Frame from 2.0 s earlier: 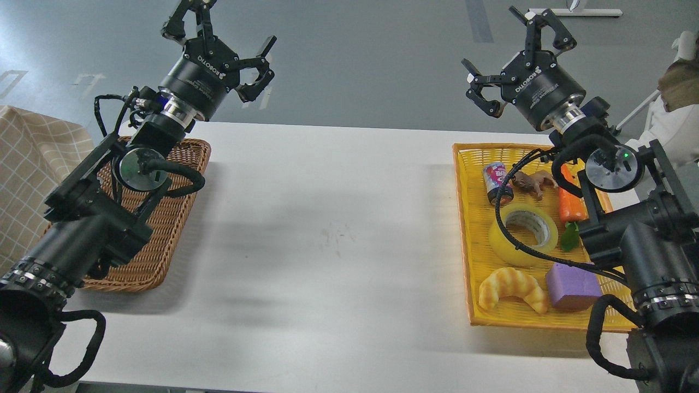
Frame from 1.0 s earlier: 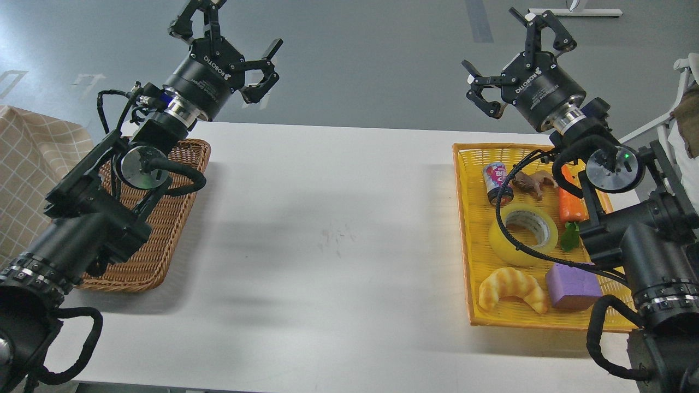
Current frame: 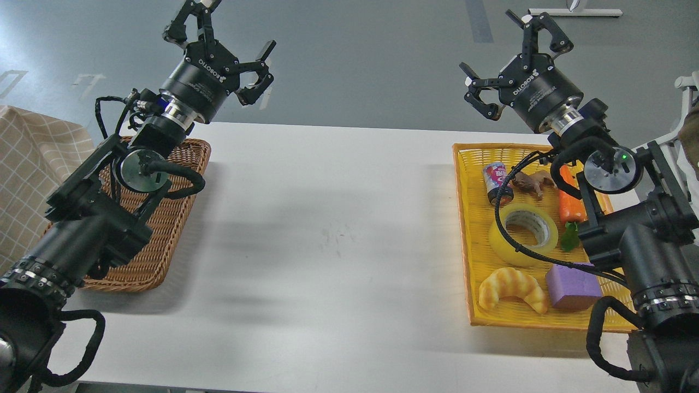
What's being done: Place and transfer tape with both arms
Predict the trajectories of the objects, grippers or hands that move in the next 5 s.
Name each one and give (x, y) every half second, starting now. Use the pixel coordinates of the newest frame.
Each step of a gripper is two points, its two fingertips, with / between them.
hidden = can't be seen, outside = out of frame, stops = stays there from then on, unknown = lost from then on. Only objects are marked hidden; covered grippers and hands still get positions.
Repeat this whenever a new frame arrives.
robot's right gripper: (508, 14)/(465, 61) (507, 15)/(465, 62) (508, 20)/(466, 67) (514, 17)/(479, 70) (515, 69)/(521, 115) (542, 121)/(574, 146) (556, 153)/(599, 165) (542, 176)/(586, 182) (541, 200)/(584, 206) (535, 216)/(570, 219) (528, 224)/(559, 226)

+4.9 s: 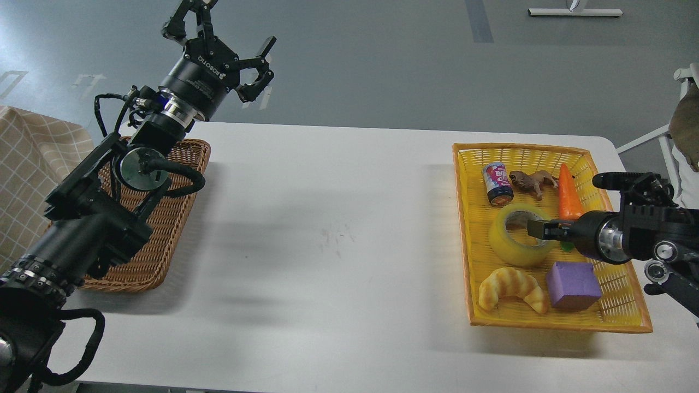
yellow tape roll: (523, 235) (522, 235) (516, 228) (498, 185) (477, 145) (412, 147) (358, 165) (354, 184) (357, 198) (358, 214) (360, 225)
robot's right gripper: (529, 224)/(561, 226) (525, 228)/(547, 229) (540, 230)/(540, 230) (540, 190)/(540, 190) (503, 141)/(503, 141) (432, 138)/(432, 138) (365, 158)/(365, 158) (378, 172)/(378, 172) (371, 189)/(371, 189) (374, 208)/(374, 208) (378, 215)/(378, 215)

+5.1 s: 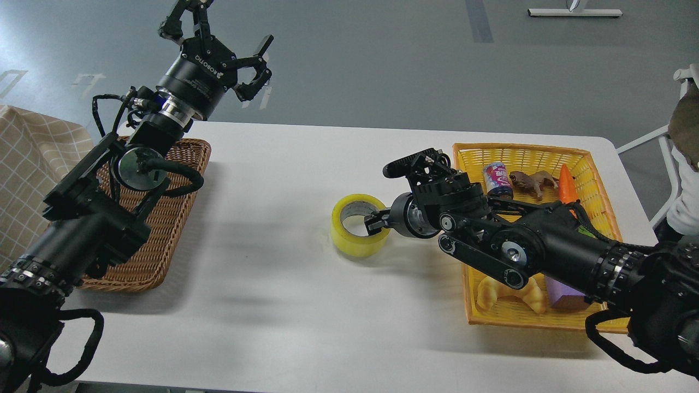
robot's left gripper: outside/(265, 35) outside/(265, 35) outside/(264, 34) outside/(262, 33) outside/(255, 34) outside/(258, 34) outside/(249, 34) outside/(244, 32) (283, 5)/(283, 47) (331, 79)/(304, 88) (325, 169)/(291, 151)
robot's right gripper: (378, 216)/(378, 216) (369, 221)/(389, 214) (353, 212)/(392, 199) (362, 147)/(403, 143) (490, 36)/(499, 80) (576, 1)/(541, 58) outside/(566, 44) (640, 30)/(572, 68) (663, 46)/(592, 81) (685, 61)/(611, 92) (684, 66)/(611, 96)

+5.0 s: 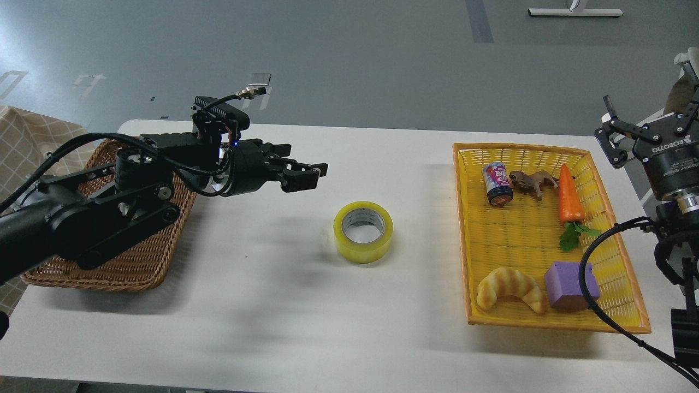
yellow tape roll: (364, 231) (364, 231) (364, 231) (364, 231) (364, 231) (364, 231) (361, 236) (355, 226) (330, 186) (275, 138) (198, 158)
robot's left gripper: (325, 168)/(292, 150) (346, 155)/(311, 136) (364, 153)/(327, 131) (374, 193)/(339, 169) (376, 210)/(342, 189) (363, 217)/(330, 198) (349, 226)/(339, 220) (340, 215)/(340, 215) (335, 166)/(335, 166) (265, 123)/(265, 123) (180, 138)/(180, 138)
robot's right gripper: (684, 66)/(611, 95) (671, 72)/(600, 100) (666, 71)/(595, 99) (660, 74)/(590, 101) (659, 75)/(590, 102) (658, 78)/(589, 105) (657, 81)/(589, 107) (655, 84)/(588, 111) (653, 85)/(586, 111) (652, 84)/(585, 110) (646, 86)/(580, 112)

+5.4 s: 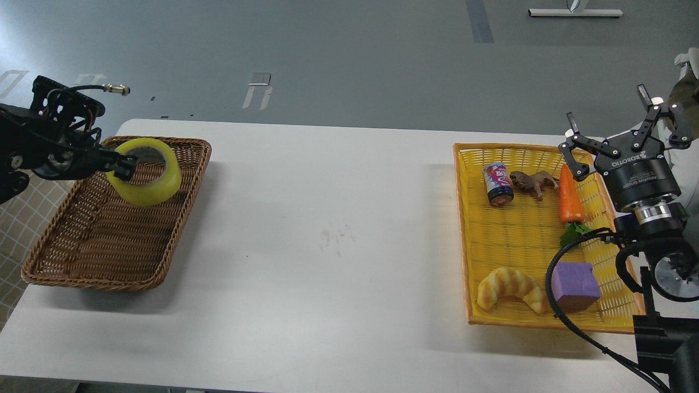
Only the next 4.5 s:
yellow tape roll: (144, 171) (118, 208) (116, 220) (119, 224) stops
robot's left gripper: (125, 166)/(125, 166) (100, 198)/(100, 198) (101, 209)/(101, 209) (108, 213)/(95, 210) (119, 211)/(82, 206) (136, 105)/(95, 115) outside outside outside outside/(285, 41)
robot's right gripper: (637, 88)/(572, 113) (624, 93)/(561, 117) (625, 95)/(562, 118) (625, 95)/(563, 118) (625, 95)/(562, 119) (626, 92)/(563, 116) (638, 41)/(568, 71) outside/(547, 23) outside/(507, 33) (524, 12)/(476, 61)

